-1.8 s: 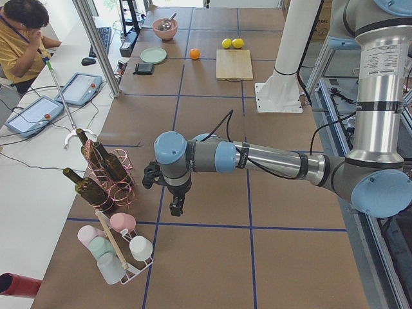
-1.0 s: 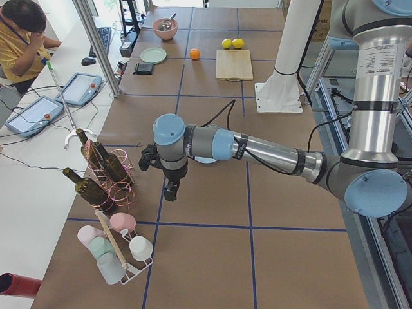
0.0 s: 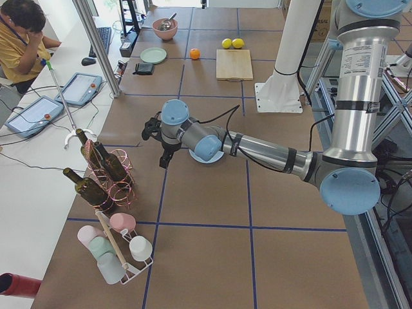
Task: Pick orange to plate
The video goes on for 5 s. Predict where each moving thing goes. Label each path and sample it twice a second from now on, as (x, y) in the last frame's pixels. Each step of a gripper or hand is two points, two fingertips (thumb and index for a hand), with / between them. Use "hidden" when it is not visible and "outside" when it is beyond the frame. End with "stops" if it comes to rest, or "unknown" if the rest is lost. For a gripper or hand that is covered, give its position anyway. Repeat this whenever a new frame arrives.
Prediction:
light blue plate: (206, 148) (206, 148) (206, 148) (206, 147) (205, 145) (197, 125) (188, 105) (185, 95) stops
left gripper: (163, 168)/(165, 165) (192, 169)/(194, 165) (206, 168)/(207, 164) (209, 167)/(210, 163) (209, 164)/(209, 161) (201, 141)/(202, 138) (194, 119)/(195, 116) (186, 111)/(187, 108) (178, 115)/(178, 111) (170, 118)/(169, 115) (166, 144)/(166, 140)

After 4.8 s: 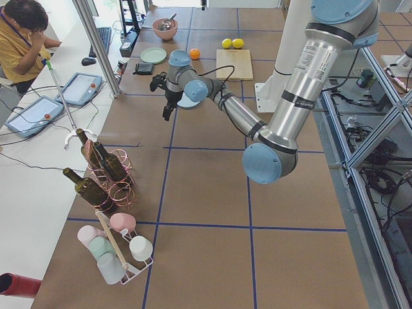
orange: (194, 54) (194, 54) (194, 54) (194, 54) (194, 54) (194, 54) (194, 54) (194, 54) (194, 54) (192, 62) (188, 77)
left gripper: (166, 120)/(165, 117) (167, 172)/(168, 168) (170, 209)/(172, 206) (178, 218)/(180, 214) (185, 225)/(187, 221) stops
right gripper: (203, 11)/(203, 10) (199, 15)/(199, 13) (195, 21)/(195, 19) (192, 33)/(193, 30) (189, 44)/(190, 41) (191, 49)/(192, 45) (193, 54)/(194, 50) (195, 56)/(195, 52) (197, 57)/(196, 53) (194, 66)/(194, 62) (189, 80)/(189, 76)
hand on the left: (37, 32)/(43, 31) (37, 31)/(44, 30) (38, 30)/(44, 29) (38, 30)/(44, 30) (37, 31)/(44, 30) (39, 30)/(44, 29) (40, 29)/(45, 27) (45, 32)/(50, 32) (51, 36)/(57, 39) stops

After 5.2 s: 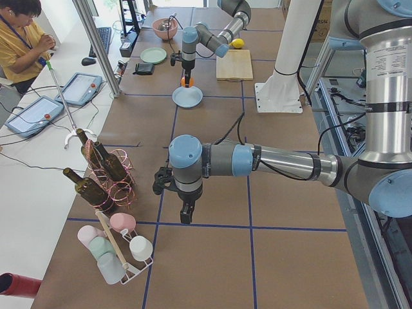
orange: (187, 82) (188, 88) (188, 93) stops
right gripper: (187, 86)/(187, 82) (186, 91)/(187, 87) (186, 97)/(187, 92) (183, 72)/(183, 68) (178, 40)/(178, 37) outside outside outside outside outside outside
hand on the left: (50, 36)/(55, 42) (50, 39)/(55, 44) (51, 43)/(56, 47) (47, 38)/(52, 42) (41, 31)/(46, 35) (32, 24)/(37, 24) (23, 18)/(28, 13) (28, 21)/(32, 17) (43, 34)/(48, 33) (59, 46)/(63, 50) (58, 46)/(63, 50)

